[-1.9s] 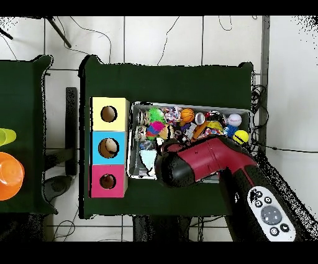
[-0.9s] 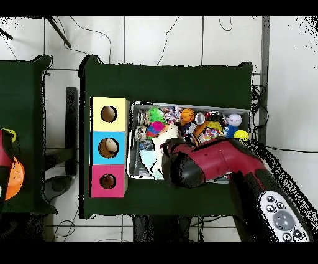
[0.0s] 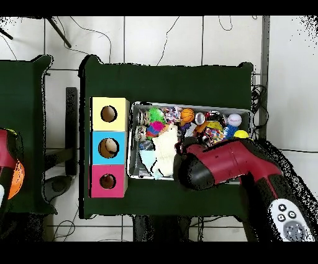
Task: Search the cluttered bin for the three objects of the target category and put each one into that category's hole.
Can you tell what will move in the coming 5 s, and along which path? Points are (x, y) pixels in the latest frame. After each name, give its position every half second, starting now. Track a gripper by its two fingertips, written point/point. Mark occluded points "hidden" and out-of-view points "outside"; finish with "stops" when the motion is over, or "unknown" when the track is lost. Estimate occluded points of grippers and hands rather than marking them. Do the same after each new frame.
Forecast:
gripper: (188, 137)/(197, 132) (176, 136)/(184, 130) (178, 138)/(187, 133) (184, 140)/(193, 135) (189, 149)/(197, 143) (191, 161)/(199, 156) (190, 171)/(198, 165) (192, 173)/(199, 167) (196, 173)/(203, 167) (202, 173)/(208, 166) (205, 174)/(209, 166)

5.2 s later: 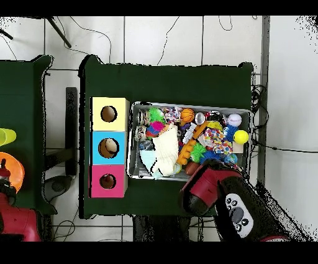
yellow plush keychain toy: hidden hidden (208, 172) (212, 173) (217, 172) (199, 167) (166, 170) (142, 178) (119, 184) (121, 188) (119, 191)
gripper: (206, 175)/(211, 167) (209, 172)/(209, 172) (211, 173)/(211, 173) (214, 177)/(214, 177) (222, 175)/(222, 175) (200, 167)/(200, 167) (166, 173)/(166, 173) (140, 182)/(140, 182) (121, 188)/(121, 188) (124, 191)/(124, 191) (120, 195)/(120, 195)

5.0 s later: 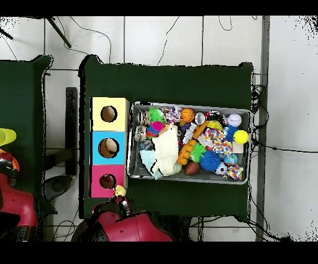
yellow plush keychain toy: (119, 191) (109, 183) stops
gripper: (120, 195)/(120, 195) (108, 195)/(108, 195) (108, 189)/(108, 189) (119, 184)/(119, 184) (128, 183)/(128, 183) (125, 183)/(125, 183) (123, 181)/(123, 181) (121, 181)/(121, 181) (118, 177)/(118, 177) (120, 172)/(120, 172) (120, 172)/(120, 172)

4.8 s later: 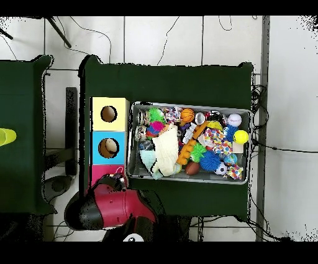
gripper: (121, 173)/(121, 173) (120, 171)/(120, 171) (120, 175)/(120, 175) (118, 176)/(118, 176) (112, 180)/(112, 180) (112, 179)/(112, 179) (110, 177)/(110, 177) (111, 178)/(111, 178) (111, 177)/(111, 177) (111, 183)/(111, 183) (144, 169)/(144, 169)

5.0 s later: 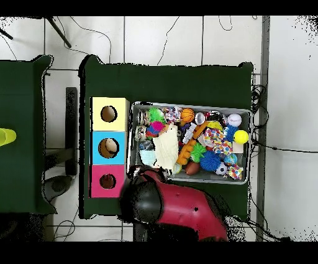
gripper: (152, 167)/(152, 167) (188, 163)/(188, 163) (169, 163)/(169, 163) (161, 156)/(161, 156) (160, 153)/(160, 153) (167, 153)/(167, 153) (182, 151)/(182, 151) (178, 148)/(178, 148) (175, 143)/(175, 143) (181, 138)/(181, 138) (190, 132)/(190, 132)

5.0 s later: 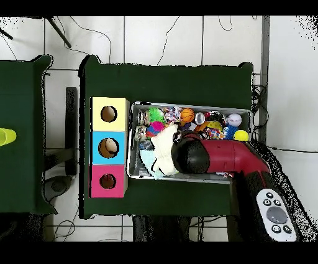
gripper: (190, 132)/(190, 132) (175, 121)/(175, 121) (162, 115)/(162, 115) (171, 115)/(171, 115) (179, 116)/(179, 116) (184, 113)/(184, 113) (182, 108)/(182, 108) (183, 109)/(183, 109) (183, 109)/(183, 109) (181, 110)/(184, 109) (180, 110)/(184, 109)

